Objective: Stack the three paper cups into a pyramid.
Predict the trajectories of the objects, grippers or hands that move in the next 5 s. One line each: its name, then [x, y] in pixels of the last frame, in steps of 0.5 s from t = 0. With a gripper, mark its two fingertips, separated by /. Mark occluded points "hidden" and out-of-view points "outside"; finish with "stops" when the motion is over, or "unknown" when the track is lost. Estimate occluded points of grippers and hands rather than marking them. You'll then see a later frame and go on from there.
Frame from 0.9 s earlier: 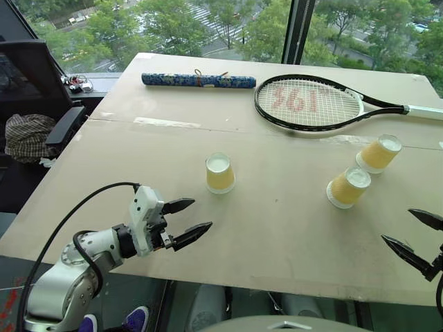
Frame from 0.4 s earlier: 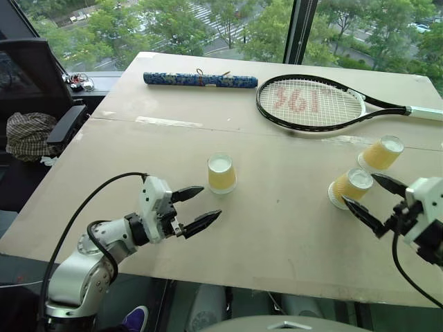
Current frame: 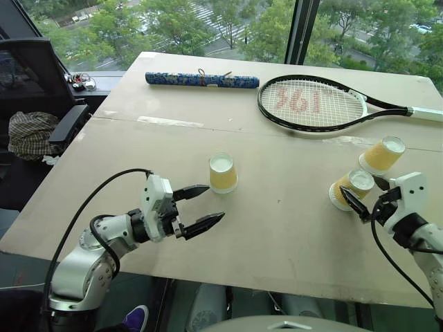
yellow paper cup: [350, 189] [345, 185] [317, 188] [300, 190] stops
yellow paper cup: [222, 174] [222, 174] [222, 174] [226, 174] [245, 177] [263, 180] [270, 185] [266, 186] stops
yellow paper cup: [380, 155] [380, 155] [380, 155] [380, 155] [380, 155] [380, 155] [380, 155] [380, 155] [380, 155] [383, 155] [351, 160]
left gripper: [210, 187]/[225, 213] [212, 196]/[224, 226] [201, 183]/[217, 208] [204, 173]/[221, 193] [231, 172]/[245, 191] [258, 172]/[270, 190] [265, 174]/[277, 194] [247, 170]/[256, 196] [235, 174]/[245, 208] [229, 174]/[243, 207] [219, 180]/[231, 212]
right gripper: [339, 186]/[367, 174] [334, 180]/[356, 176] [309, 191]/[331, 171] [301, 206]/[321, 175] [314, 217]/[339, 187] [326, 229]/[356, 199] [329, 233]/[359, 201] [354, 168]/[392, 151] [365, 137]/[395, 136] [370, 144]/[395, 140] [336, 159]/[360, 143]

